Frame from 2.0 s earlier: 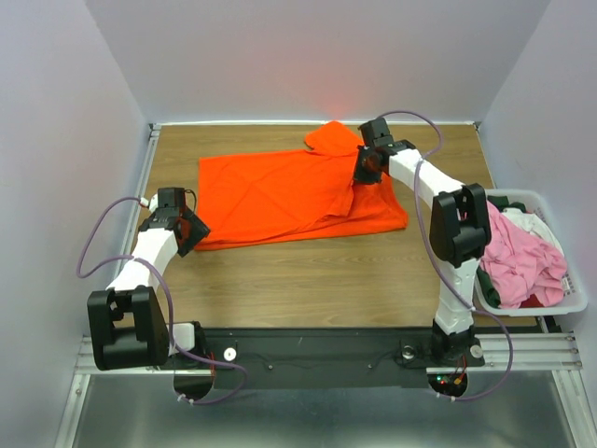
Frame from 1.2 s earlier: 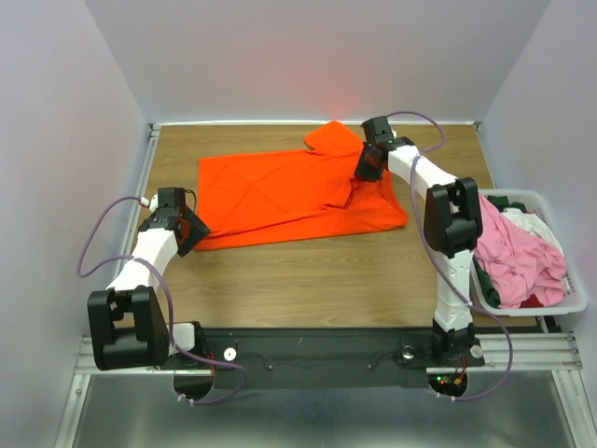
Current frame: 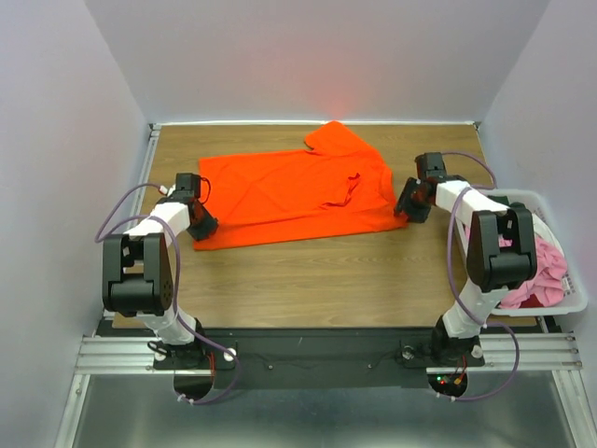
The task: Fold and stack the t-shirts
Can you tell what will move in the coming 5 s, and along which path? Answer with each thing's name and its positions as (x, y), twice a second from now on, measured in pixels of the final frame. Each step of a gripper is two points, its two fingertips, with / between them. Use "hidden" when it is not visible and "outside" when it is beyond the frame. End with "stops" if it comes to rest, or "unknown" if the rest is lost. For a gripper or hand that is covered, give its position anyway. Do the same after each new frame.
robot's left gripper: (208, 235)/(213, 231) (201, 237)/(214, 226) (192, 249)/(206, 237) (194, 256)/(204, 247) (192, 254)/(203, 243) (192, 253)/(202, 243) (194, 250)/(194, 250) (189, 256)/(191, 254) (175, 261)/(196, 243) (168, 238)/(190, 220) (175, 241)/(198, 224)
robot's right gripper: (395, 214)/(405, 219) (402, 209)/(414, 216) (398, 220)/(413, 228) (395, 223)/(409, 231) (395, 221)/(407, 228) (396, 222)/(406, 227) (406, 227)/(406, 227) (411, 237)/(413, 238) (413, 215)/(426, 222) (340, 201)/(360, 209) (332, 201)/(352, 212)

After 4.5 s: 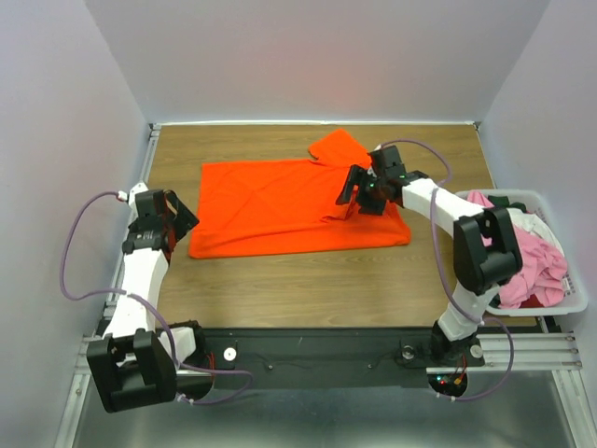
robot's left gripper: (168, 238)/(190, 220) (175, 241)/(198, 224) (176, 240)/(199, 223) (189, 238)/(212, 223) (287, 192)/(312, 189) (321, 195)/(339, 196) (323, 190)/(338, 191) (323, 195)/(330, 195) (319, 193)/(323, 193) (308, 197)/(316, 197) (318, 180)/(326, 179)
robot's right gripper: (340, 201)/(360, 209) (332, 201)/(352, 212) (314, 182)/(333, 193) (312, 178)/(330, 184) (367, 182)/(381, 184) (378, 192)/(385, 193) (375, 197)/(381, 198) (375, 200)/(382, 201) (377, 200)/(383, 201) (377, 202)/(384, 204) (372, 188)/(377, 189)

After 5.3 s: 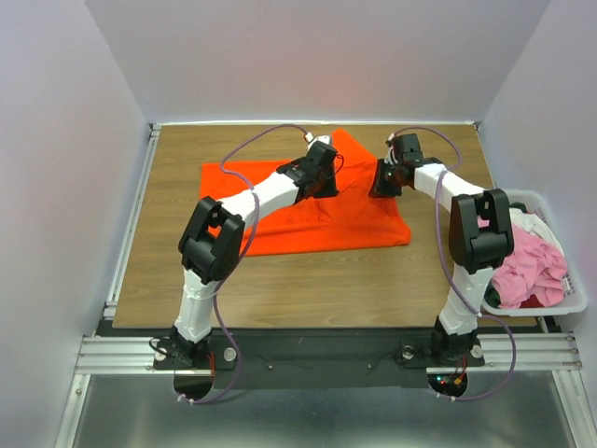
orange t-shirt: (301, 203) (308, 203) (309, 203) (309, 203) (312, 207) (320, 224) stops
robot's left gripper: (330, 192)/(334, 192) (326, 211)/(332, 210) (276, 212)/(294, 208) (232, 234)/(246, 229) (221, 255)/(235, 249) (216, 265)/(233, 257) (218, 178)/(241, 174) (216, 170)/(235, 169) (225, 175)/(237, 175) (230, 175)/(234, 175) (232, 174)/(233, 174)
robot's right gripper: (369, 195)/(371, 196) (383, 204)/(385, 205) (372, 210)/(385, 213) (381, 227)/(395, 230) (387, 246)/(402, 249) (395, 255)/(412, 260) (389, 187)/(401, 188) (412, 185)/(423, 187) (410, 188)/(421, 190) (408, 189)/(418, 191) (403, 188)/(412, 190)

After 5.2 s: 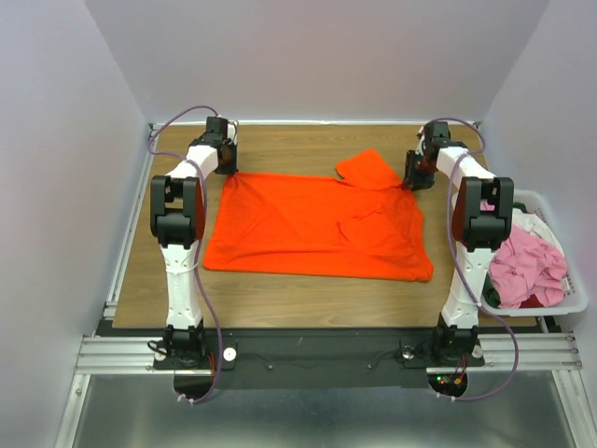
robot's left gripper: (232, 174)/(232, 174) (231, 174)/(232, 174) (231, 174)/(231, 174) (226, 174)/(227, 174) (222, 174)/(223, 174) (218, 171)/(219, 171) (215, 177)/(216, 177) (213, 182)/(214, 182) (215, 200)/(215, 200) (214, 201)/(215, 201) (199, 198)/(226, 190)
robot's right gripper: (402, 187)/(410, 189) (401, 183)/(407, 184) (404, 187)/(404, 187) (404, 179)/(404, 179) (407, 175)/(407, 175) (410, 171)/(410, 171) (412, 176)/(412, 176) (415, 184)/(415, 184) (415, 194)/(415, 194) (414, 205)/(414, 205) (403, 185)/(416, 187)

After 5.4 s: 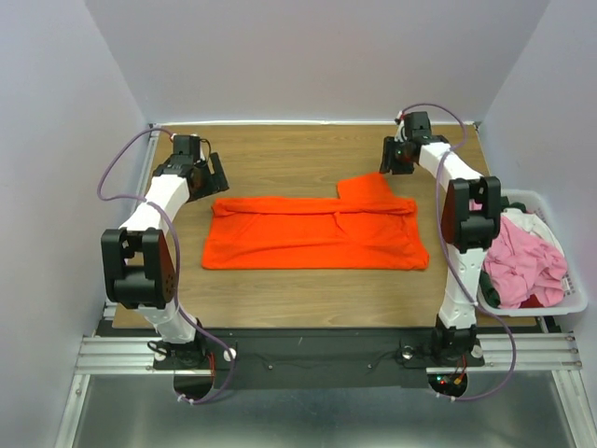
robot's left gripper: (198, 197)/(224, 189) (200, 204)/(224, 196) (201, 207)/(225, 199) (200, 208)/(224, 200) (201, 211)/(225, 202) (204, 216)/(227, 207) (203, 215)/(226, 205) (203, 215)/(226, 205) (203, 215)/(226, 205) (203, 214)/(226, 205) (207, 212)/(224, 204)
robot's right gripper: (381, 171)/(392, 172) (375, 176)/(384, 176) (380, 179)/(380, 179) (386, 185)/(386, 185) (384, 232)/(384, 232) (378, 257)/(390, 260) (362, 211)/(377, 211) (351, 220)/(365, 218) (341, 226)/(351, 223) (338, 243)/(348, 239) (336, 241)/(344, 237)

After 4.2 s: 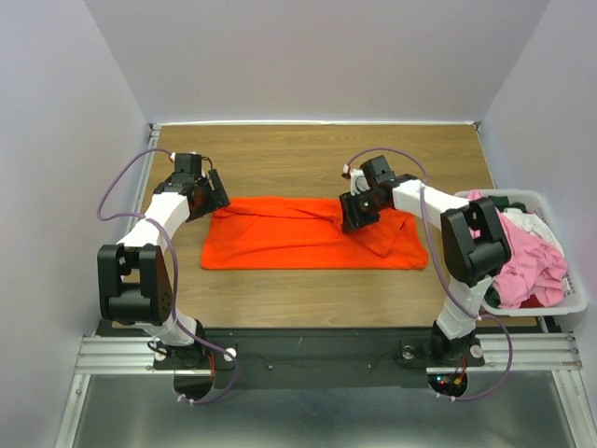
robot's left gripper: (203, 214)/(226, 205) (203, 215)/(226, 205) (205, 208)/(220, 203) (204, 206)/(220, 201) (204, 207)/(220, 202) (204, 208)/(220, 202) (205, 208)/(221, 203) (209, 219)/(224, 211) (213, 219)/(222, 214) (214, 227)/(224, 221) (216, 225)/(222, 221)
robot's right gripper: (342, 232)/(352, 229) (338, 261)/(348, 257) (331, 213)/(337, 210) (318, 209)/(324, 205) (301, 208)/(306, 204) (302, 212)/(302, 212) (303, 226)/(303, 226) (303, 233)/(307, 229) stops

